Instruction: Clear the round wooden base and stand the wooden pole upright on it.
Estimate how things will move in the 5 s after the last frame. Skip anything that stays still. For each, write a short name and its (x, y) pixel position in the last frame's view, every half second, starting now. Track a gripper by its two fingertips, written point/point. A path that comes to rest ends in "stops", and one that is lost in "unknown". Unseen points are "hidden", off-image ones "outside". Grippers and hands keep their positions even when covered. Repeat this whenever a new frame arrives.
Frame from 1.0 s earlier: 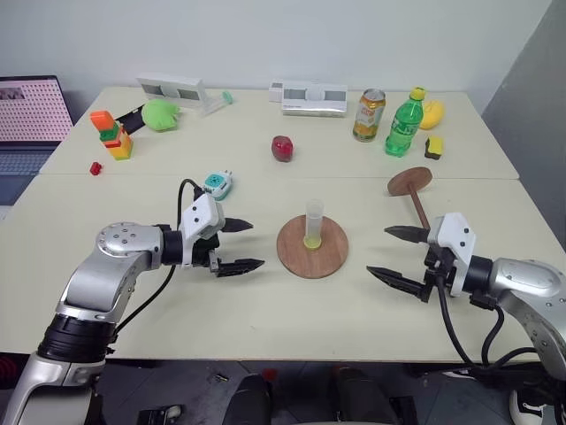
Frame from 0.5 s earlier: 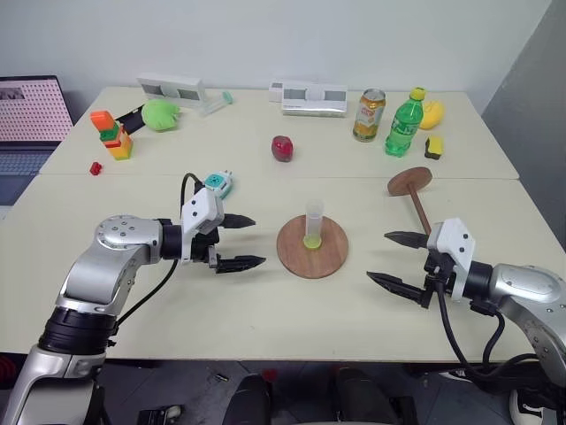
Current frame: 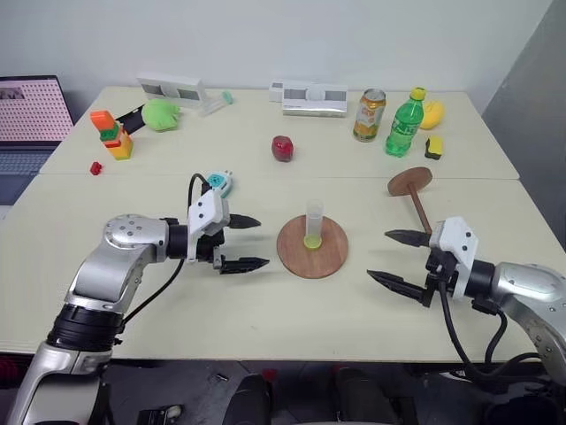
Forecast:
clear tube with yellow cap: (313, 225) (313, 225) (313, 222) (303, 210) (264, 161) (260, 167) (258, 171) (258, 171) (258, 171) (256, 171) (249, 171)
left gripper: (261, 223)/(270, 261) (297, 211)/(304, 248) (312, 214)/(321, 237) (308, 207)/(319, 219) (264, 158)/(276, 164) (257, 163)/(279, 173) (248, 175)/(279, 189) (245, 180)/(273, 200) (238, 196)/(252, 229) (273, 218)/(264, 265) (288, 225)/(277, 273)
right gripper: (384, 233)/(367, 271) (383, 231)/(366, 271) (383, 229)/(364, 269) (382, 226)/(362, 267) (379, 224)/(359, 264) (381, 222)/(360, 261) (381, 219)/(359, 258) (379, 220)/(357, 259) (385, 222)/(363, 259) (424, 204)/(397, 222) (428, 215)/(408, 227)

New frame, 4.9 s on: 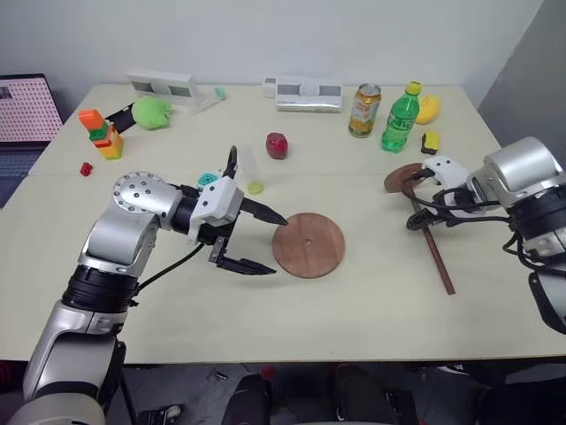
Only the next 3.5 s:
wooden pole with round top: (418, 209) (413, 211) (392, 135) (328, 127) (312, 146) (315, 158) (312, 159) (306, 160)
left gripper: (288, 224)/(277, 272) (287, 229)/(276, 278) (274, 227)/(267, 273) (266, 225)/(263, 268) (264, 227)/(262, 269) stops
right gripper: (430, 213)/(408, 226) (423, 220)/(410, 231) (378, 164)/(374, 168) (309, 167)/(302, 174) (299, 182)/(293, 189) (300, 191)/(294, 198) (299, 192)/(293, 199) (311, 203)/(292, 221)

